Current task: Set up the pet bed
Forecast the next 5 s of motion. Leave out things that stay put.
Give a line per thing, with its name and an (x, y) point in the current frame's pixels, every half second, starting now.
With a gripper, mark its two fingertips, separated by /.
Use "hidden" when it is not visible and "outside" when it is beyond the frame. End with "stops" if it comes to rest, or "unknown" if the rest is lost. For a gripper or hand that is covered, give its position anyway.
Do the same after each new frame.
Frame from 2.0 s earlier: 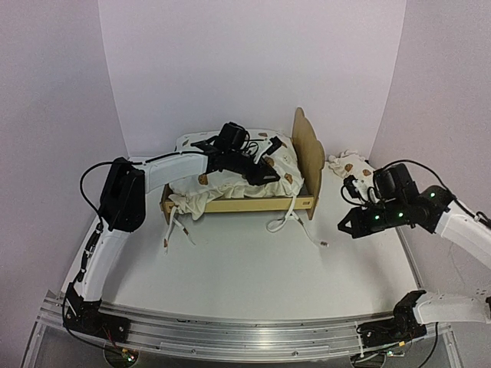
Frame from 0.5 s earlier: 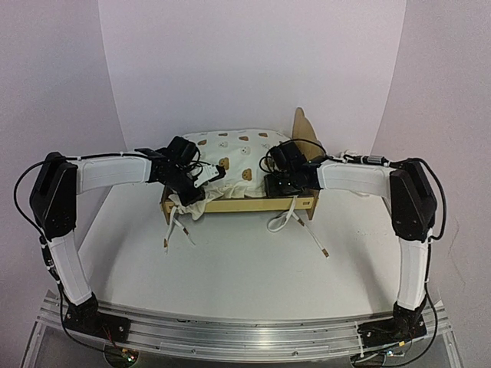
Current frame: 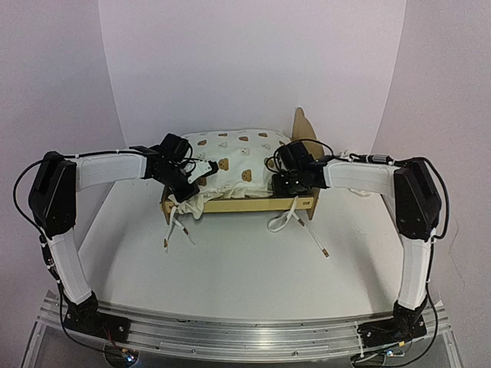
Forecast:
large bear-print cushion with ties: (235, 167) (235, 167) (236, 166) (236, 166) (236, 166) (236, 170) (236, 175) (237, 176) (237, 176) (237, 177) (236, 181)
robot's left gripper: (195, 192)/(195, 192) (194, 177)/(196, 181) (203, 185)/(207, 196) (207, 186)/(211, 196) (199, 181)/(199, 181) (193, 170)/(193, 170) (187, 179)/(191, 189) (195, 178)/(199, 193) (207, 182)/(210, 199) (209, 179)/(213, 195) (229, 189)/(231, 206)
robot's right gripper: (279, 190)/(279, 190) (277, 178)/(277, 178) (273, 176)/(273, 176) (273, 176)/(273, 176) (276, 175)/(276, 175) (280, 175)/(280, 175) (274, 193)/(283, 195) (306, 234)/(320, 234) (307, 244)/(317, 241) (318, 250)/(318, 250) (320, 253)/(320, 253)

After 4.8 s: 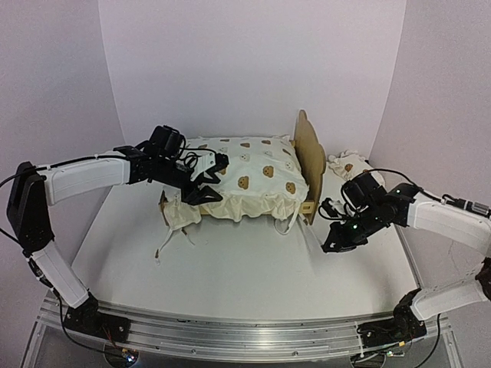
robot's left gripper: (219, 182)/(221, 199) (275, 215)/(272, 234) (292, 234)/(290, 247) (289, 230)/(289, 230) (281, 235)/(282, 235) (280, 232)/(280, 232) (279, 225)/(279, 225) (281, 228)/(281, 228) (278, 230)/(278, 230) (275, 246)/(275, 246) (282, 229)/(282, 229)
robot's right gripper: (324, 250)/(324, 250) (302, 248)/(302, 248) (294, 236)/(294, 236) (297, 239)/(303, 238) (291, 232)/(300, 234) (290, 226)/(290, 226) (296, 227)/(296, 227) (288, 227)/(288, 227) (292, 232)/(301, 233) (296, 238)/(306, 239) (290, 233)/(290, 233)

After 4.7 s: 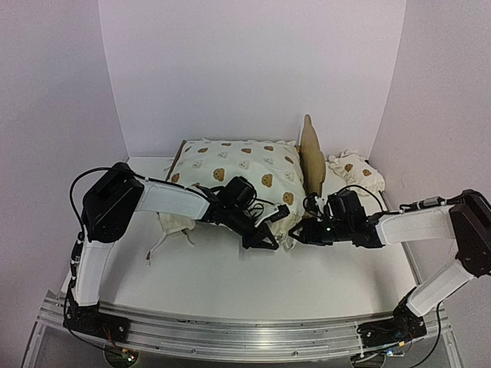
robot's left gripper: (276, 247)/(277, 247) (285, 223)/(285, 223) (283, 212)/(283, 213) (280, 205)/(280, 205) (281, 202)/(281, 202) (282, 202)/(282, 202) (282, 202)/(282, 202) (280, 201)/(280, 201) (267, 235)/(267, 237) (262, 248)/(256, 262) (287, 218)/(290, 229)
robot's right gripper: (290, 233)/(298, 235) (288, 219)/(288, 219) (286, 198)/(292, 199) (301, 233)/(311, 232) (268, 251)/(278, 246) (268, 230)/(275, 228) (275, 223)/(275, 223) (289, 231)/(289, 231) (297, 253)/(297, 253) (296, 262)/(296, 262) (298, 251)/(298, 251)

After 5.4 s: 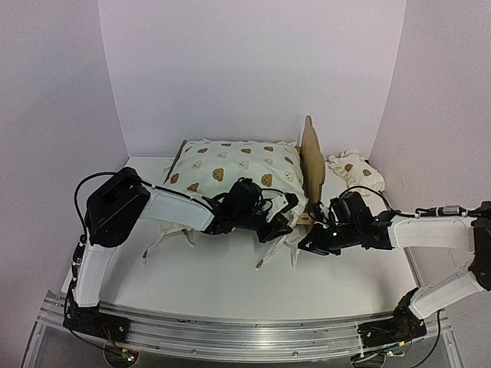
robot's left gripper: (287, 223)/(290, 231) (287, 233)/(287, 233) (283, 232)/(283, 232) (279, 233)/(279, 233) (266, 223)/(264, 237) (265, 206)/(266, 210) (269, 210)/(269, 214) (267, 213)/(267, 218) (268, 218)/(267, 225) (271, 213)/(271, 214) (273, 214)/(272, 218)
robot's right gripper: (300, 246)/(300, 246) (297, 237)/(297, 237) (287, 232)/(287, 232) (280, 224)/(280, 224) (275, 222)/(275, 222) stops

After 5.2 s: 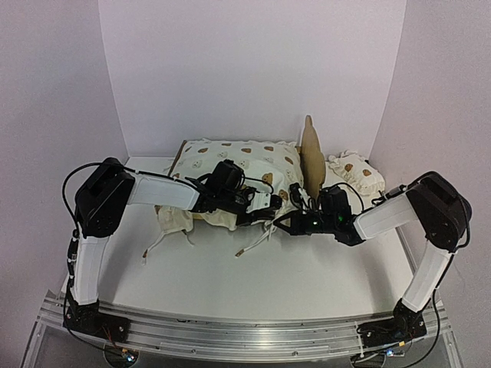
robot's left gripper: (273, 215)/(272, 219) (273, 223)/(272, 227) (274, 227)/(274, 228) (273, 229)/(272, 233) (262, 228)/(261, 235) (268, 212)/(267, 217) (270, 212)/(269, 219) (270, 214)/(269, 223) (271, 217)/(270, 225) (271, 219)/(271, 219) (275, 219)/(275, 220)

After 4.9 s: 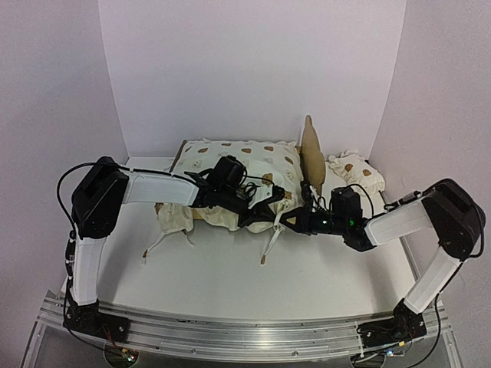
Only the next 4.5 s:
robot's left gripper: (275, 219)/(275, 219) (275, 220)/(275, 220) (275, 220)/(275, 220) (271, 214)/(271, 214) (257, 217)/(257, 217) (244, 229)/(244, 229) (245, 230)/(243, 235) (240, 231)/(234, 244) (225, 171)/(229, 185) (193, 137)/(206, 146)
robot's right gripper: (278, 218)/(281, 219) (276, 249)/(285, 249) (267, 248)/(277, 249) (293, 248)/(293, 248) (332, 234)/(332, 234) (319, 215)/(319, 215) (326, 219)/(334, 219) (358, 178)/(375, 183) (356, 172)/(371, 173) (367, 163)/(368, 164)

